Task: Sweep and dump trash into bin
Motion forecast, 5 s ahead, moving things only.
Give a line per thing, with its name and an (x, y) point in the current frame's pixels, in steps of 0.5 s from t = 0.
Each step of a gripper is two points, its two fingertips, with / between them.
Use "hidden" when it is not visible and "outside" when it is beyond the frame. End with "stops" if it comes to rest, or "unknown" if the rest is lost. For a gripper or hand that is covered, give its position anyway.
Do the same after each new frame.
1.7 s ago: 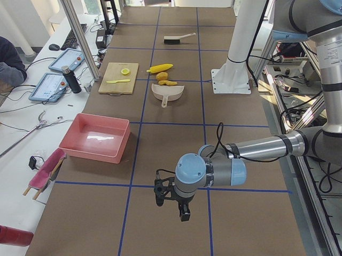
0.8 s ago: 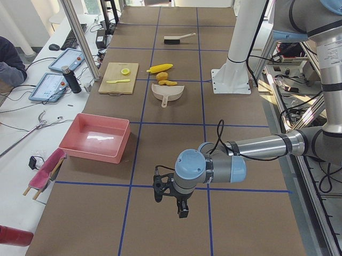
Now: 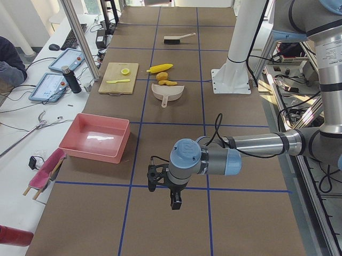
robot's left gripper: (172, 204)/(171, 182) (144, 163)/(152, 147) (138, 132)/(153, 123) (149, 114)/(164, 109) (159, 100)/(174, 98) (160, 101)/(174, 99) (154, 100)/(168, 100) (155, 99)/(168, 99) (159, 97)/(171, 96) (163, 98)/(174, 97) (162, 100)/(174, 100)
robot's right gripper: (172, 2)/outside (172, 2)/outside (172, 2)/outside (169, 3)/outside (168, 12)/(170, 8) (176, 23)/(176, 19) (180, 31)/(180, 26) (183, 37)/(183, 32) (185, 41)/(184, 35) (188, 40)/(188, 34) (190, 39)/(189, 35)

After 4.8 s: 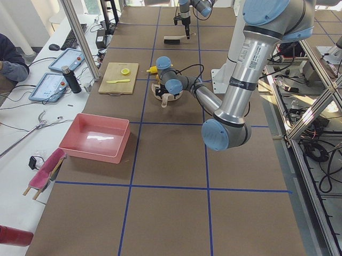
hand brush with black bristles: (177, 39) (176, 39) (176, 38) (174, 35) (171, 30) (165, 33) (160, 39) (159, 48) (160, 55) (163, 63) (165, 69)
robot's left gripper: (162, 98)/(174, 98) (161, 101)/(173, 101) (160, 102)/(172, 102) stops
robot's right gripper: (189, 39)/(189, 35) (190, 39)/(189, 35) (189, 39)/(189, 37) (188, 34)/(188, 33) (185, 30)/(185, 28) (181, 30)/(181, 28) (173, 37)/(173, 34) (174, 45)/(173, 43) (175, 53)/(174, 51) (177, 62)/(176, 59) (181, 70)/(181, 68)

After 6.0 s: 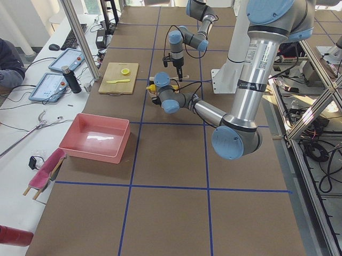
hand brush with black bristles: (166, 79) (163, 71) (159, 63) (157, 53) (157, 41) (156, 29) (162, 24) (170, 23) (173, 24) (176, 24) (178, 25)
beige dustpan: (165, 94) (164, 94) (164, 93) (158, 95) (147, 98) (136, 100) (124, 118) (110, 144) (103, 145) (96, 145) (89, 142)
yellow corn cob: (160, 87) (159, 87) (159, 87) (153, 87) (143, 88) (132, 89) (119, 106) (105, 132) (97, 134) (89, 135) (83, 137)
brown toy potato: hidden hidden hidden hidden hidden (135, 95) (126, 113) (112, 139) (106, 143) (101, 146) (95, 148)
toy ginger root: (170, 88) (170, 88) (170, 88) (165, 89) (156, 92) (146, 96) (134, 113) (121, 136) (116, 138) (111, 140) (108, 140)
robot's left gripper: (163, 105)/(164, 105) (164, 105)/(164, 105) (164, 104)/(164, 104) (163, 103)/(164, 103) (163, 100)/(163, 100) (151, 105)/(152, 104) (140, 130)/(141, 130) (133, 150)/(134, 150) (118, 153)/(119, 152) (104, 148)/(104, 147) (100, 142)/(100, 141)
robot's right gripper: (181, 82)/(181, 80) (182, 83)/(182, 81) (178, 73)/(178, 71) (174, 53)/(174, 52) (173, 37)/(172, 36) (170, 26)/(169, 24) (176, 24)/(176, 22) (185, 23)/(185, 21) (189, 22)/(189, 21) (191, 24)/(190, 23) (191, 25)/(191, 23)

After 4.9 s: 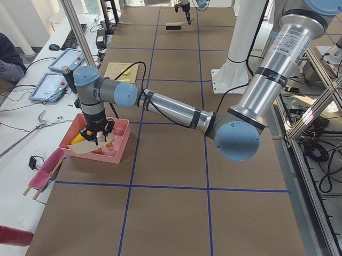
beige dustpan: (90, 145) (83, 127) (118, 101) (149, 88) (168, 90) (172, 91) stops
robot's left gripper: (101, 143)/(101, 143) (97, 128)/(98, 128) (129, 109)/(129, 109) (158, 95)/(158, 95) (171, 92)/(173, 92) (167, 90)/(179, 91) (159, 98)/(173, 99) (145, 141)/(160, 135) (145, 180)/(155, 165) (154, 190)/(157, 171) (166, 203)/(165, 182)
robot's right gripper: (191, 25)/(191, 23) (191, 25)/(190, 24) (191, 26)/(191, 25) (191, 27)/(191, 25) (191, 27)/(191, 24) (189, 27)/(188, 23) (180, 20)/(179, 15) (175, 11)/(176, 7) (172, 8)/(173, 4) (172, 7)/(172, 2) (174, 6)/(174, 1)

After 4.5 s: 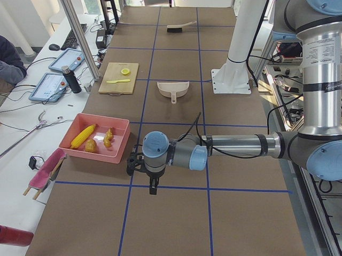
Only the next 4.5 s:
robot's left gripper: (154, 190)/(157, 171) (166, 203)/(165, 182) (165, 199)/(164, 178) (173, 193)/(173, 172) (194, 199)/(191, 178) (202, 208)/(199, 186) (188, 197)/(185, 176) (177, 185)/(174, 165) (175, 179)/(171, 159) (178, 184)/(173, 164)

